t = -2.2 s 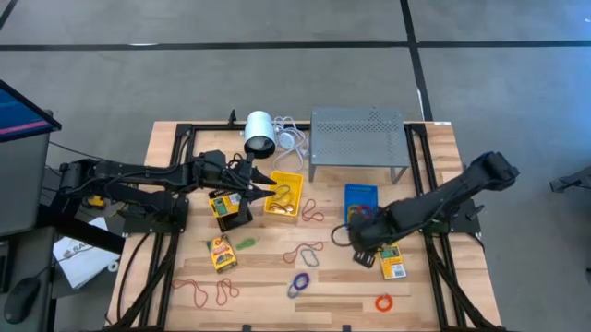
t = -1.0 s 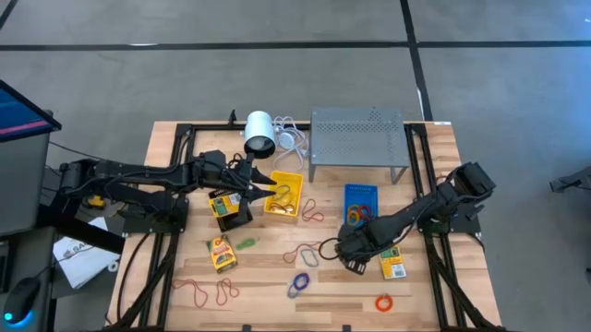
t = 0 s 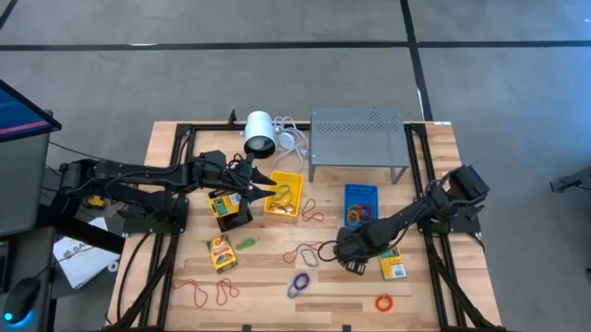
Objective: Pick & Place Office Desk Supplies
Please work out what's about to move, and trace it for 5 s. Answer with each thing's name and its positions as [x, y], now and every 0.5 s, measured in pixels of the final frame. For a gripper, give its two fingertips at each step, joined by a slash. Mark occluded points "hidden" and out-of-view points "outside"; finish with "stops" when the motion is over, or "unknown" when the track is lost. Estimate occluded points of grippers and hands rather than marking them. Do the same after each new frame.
light blue elastic band: hidden hidden hidden hidden hidden [333, 198] [322, 196] [316, 201] [313, 196] [308, 196] [301, 197]
robot's left gripper: [277, 184]/[276, 193] [277, 185]/[276, 193] [277, 184]/[276, 193] [277, 184]/[276, 193] [277, 184]/[276, 193] [278, 182]/[277, 191] [286, 177]/[286, 186] [298, 186]/[293, 201] [303, 187]/[298, 204] stops
robot's right gripper: [357, 252]/[360, 243] [358, 249]/[358, 249] [357, 251]/[357, 251] [343, 256]/[343, 256] [334, 231]/[334, 231] [338, 195]/[338, 195] [321, 194]/[321, 194] [316, 203]/[316, 203] [316, 201]/[316, 201] [315, 199]/[315, 199] [301, 201]/[301, 201]

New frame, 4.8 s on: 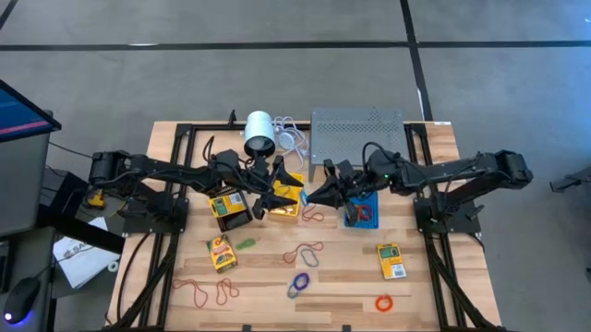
light blue elastic band: [304, 197] [296, 196] [296, 195] [295, 192] [293, 188] [286, 189] [284, 192] [286, 195] stops
robot's left gripper: [303, 186]/[297, 202] [301, 193]/[299, 199] [300, 198]/[300, 198] [301, 191]/[301, 191] [297, 181]/[297, 181] [287, 184]/[287, 184] [286, 189]/[286, 189] [282, 185]/[284, 192] [281, 187]/[284, 197] [292, 197]/[288, 208] [304, 218]/[299, 229]
robot's right gripper: [306, 200]/[306, 200] [301, 200]/[301, 200] [301, 198]/[300, 198] [305, 194]/[301, 182] [322, 186]/[319, 176] [331, 200]/[331, 193] [337, 212]/[339, 207] [342, 212]/[343, 207] [347, 215]/[348, 209] [388, 233]/[392, 229] [410, 247]/[416, 243]

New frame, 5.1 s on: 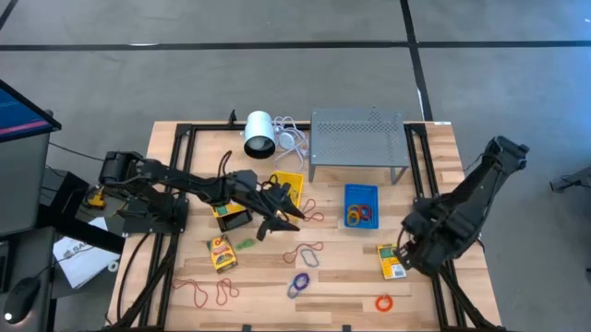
robot's right gripper: [409, 252]/[416, 247] [395, 266]/[404, 261] [392, 269]/[401, 264] [390, 270]/[403, 264] [383, 267]/[402, 261] [381, 268]/[402, 262] [384, 266]/[407, 261] [386, 266]/[409, 260] [385, 267]/[407, 262] [386, 266]/[406, 263] [385, 266]/[403, 263]

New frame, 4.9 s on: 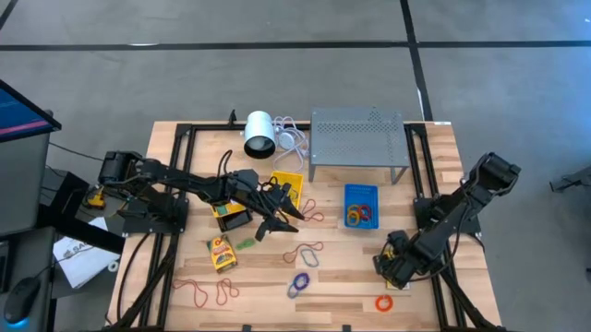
yellow crayon box with barcode: [395, 269] [391, 267] [381, 252] [363, 227] [347, 204] [335, 182] [320, 171] [311, 169] [309, 169] [310, 173] [297, 160]
robot's left gripper: [304, 220]/[298, 232] [304, 220]/[298, 232] [290, 214]/[283, 227] [304, 205]/[301, 216] [313, 198]/[311, 208] [313, 186]/[317, 197] [309, 180]/[314, 188] [308, 174]/[312, 180] [309, 177]/[310, 178] [311, 179]/[311, 181] [296, 167]/[297, 168]
robot's right gripper: [386, 266]/[404, 263] [382, 266]/[400, 263] [372, 246]/[387, 244] [356, 221]/[365, 215] [341, 200]/[345, 189] [332, 178]/[340, 168] [314, 168]/[325, 156] [303, 172]/[313, 158] [303, 172]/[314, 158] [300, 170]/[312, 156] [313, 156]/[325, 141]

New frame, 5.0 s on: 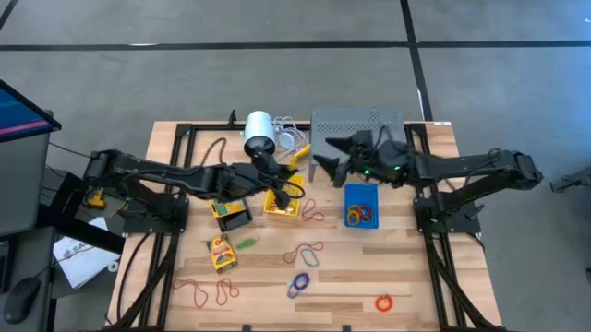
yellow crayon box with barcode: [297, 160] [256, 169] [244, 189] [232, 208] [232, 212] [231, 210] stops
robot's left gripper: [296, 167]/[297, 168] [251, 177]/[252, 179] [224, 194]/[224, 195] [221, 205]/[222, 206] [225, 210]/[226, 212] [217, 210]/[218, 211] [219, 209]/[221, 212] [222, 212]/[225, 215] [222, 206]/[226, 213] [214, 195]/[220, 203] [229, 208]/[233, 215]
robot's right gripper: [313, 156]/[325, 141] [344, 164]/[355, 151] [346, 195]/[353, 185] [349, 202]/[349, 202] [351, 208]/[351, 208] [351, 211]/[351, 210] [351, 211]/[351, 210] [351, 211]/[351, 210] [351, 216]/[351, 215] stops

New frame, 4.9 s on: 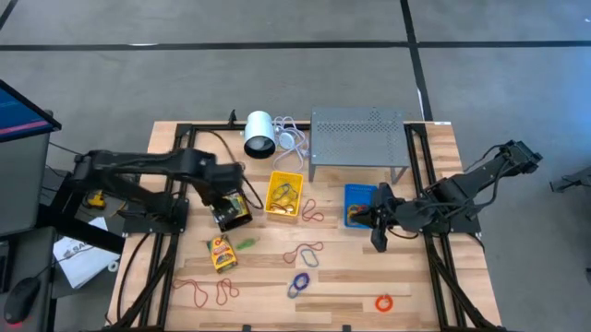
robot's left gripper: [223, 208]/[227, 215] [233, 221]/[235, 229] [229, 251]/[229, 259] [227, 255]/[227, 262] [232, 265]/[233, 272] [234, 268]/[235, 275] [233, 267]/[233, 274] [230, 264]/[231, 270] [229, 264]/[229, 269] [228, 268]/[228, 268] [229, 269]/[229, 269]
robot's right gripper: [351, 218]/[352, 217] [354, 221]/[357, 213] [352, 213]/[356, 205] [354, 215]/[357, 208] [356, 218]/[359, 210] [359, 226]/[361, 219] [359, 228]/[361, 220] [359, 228]/[361, 220] [360, 231]/[362, 223] stops

